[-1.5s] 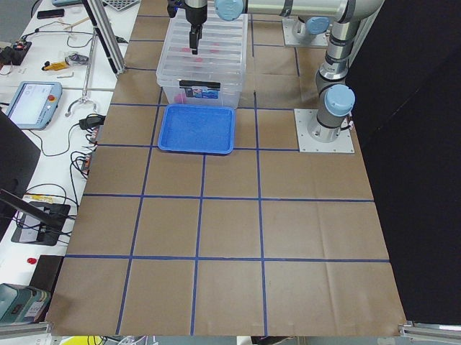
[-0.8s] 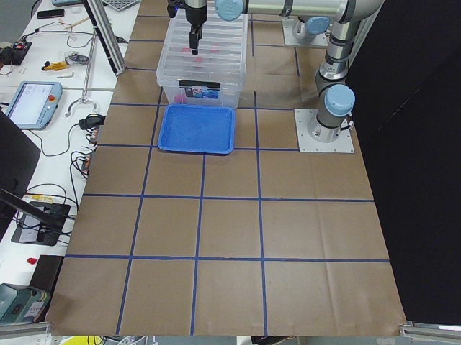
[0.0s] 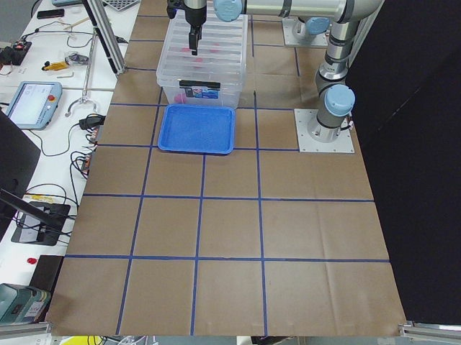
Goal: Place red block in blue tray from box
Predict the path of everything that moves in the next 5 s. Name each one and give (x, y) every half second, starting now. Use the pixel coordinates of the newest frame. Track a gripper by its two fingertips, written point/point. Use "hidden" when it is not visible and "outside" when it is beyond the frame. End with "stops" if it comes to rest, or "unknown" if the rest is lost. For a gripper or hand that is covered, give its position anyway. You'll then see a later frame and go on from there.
clear ribbed box lid: (205, 45) (205, 45) (205, 44) (205, 43) (206, 42) (206, 40) (206, 38) (207, 34) (208, 29) (208, 25) (209, 22)
robot's left gripper: (195, 54)/(199, 39) (195, 55)/(199, 40) (194, 55)/(198, 40) (193, 55)/(197, 40) (193, 54)/(197, 40) (193, 54)/(197, 39) (193, 54)/(197, 39) (193, 54)/(197, 39) (193, 56)/(202, 43) (196, 62)/(211, 52) (195, 64)/(214, 61)
robot's right gripper: outside outside outside outside (223, 4)/outside (221, 4)/outside (221, 0)/outside outside outside outside outside

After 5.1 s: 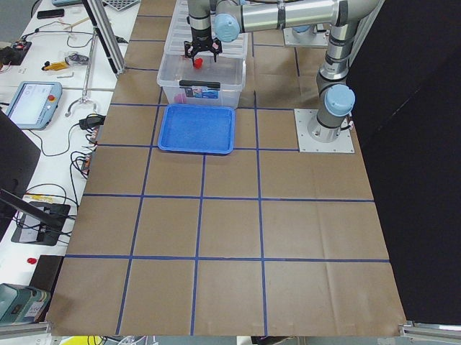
red block: hidden hidden hidden hidden hidden hidden (204, 66) (203, 79) (201, 101) (196, 123) (194, 131)
robot's left gripper: (194, 64)/(214, 62) (191, 67)/(210, 69) (195, 80)/(212, 83) (196, 88)/(213, 91) (201, 90)/(209, 92) (202, 82)/(208, 83) (201, 67)/(208, 68) (196, 71)/(204, 72) (197, 102)/(204, 102) (193, 124)/(200, 124) (190, 130)/(200, 130)

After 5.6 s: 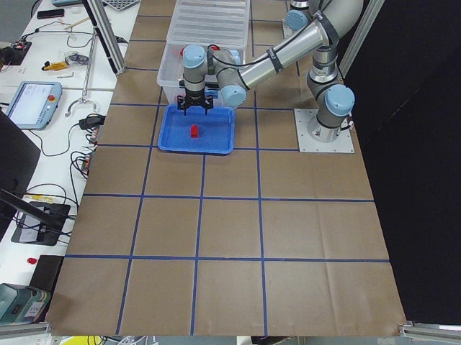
clear ribbed box lid: (210, 14) (210, 14) (210, 14) (210, 14) (210, 15) (209, 17) (209, 19) (208, 23) (208, 26) (207, 29) (207, 32)
robot's left gripper: (186, 116)/(205, 115) (190, 87)/(210, 84) (194, 59)/(214, 52) (196, 56)/(212, 46) (201, 57)/(211, 44) (206, 55)/(212, 41) (207, 53)/(213, 39) (207, 52)/(211, 38) (208, 53)/(210, 39) (209, 51)/(210, 35) (210, 50)/(211, 34)

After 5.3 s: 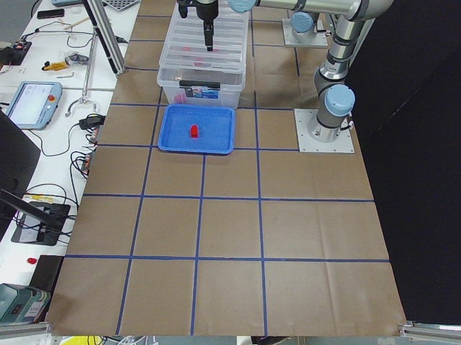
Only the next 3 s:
clear ribbed box lid: (207, 34) (206, 37) (206, 40) (205, 43) stops
robot's right gripper: outside outside (223, 2)/outside outside outside outside outside

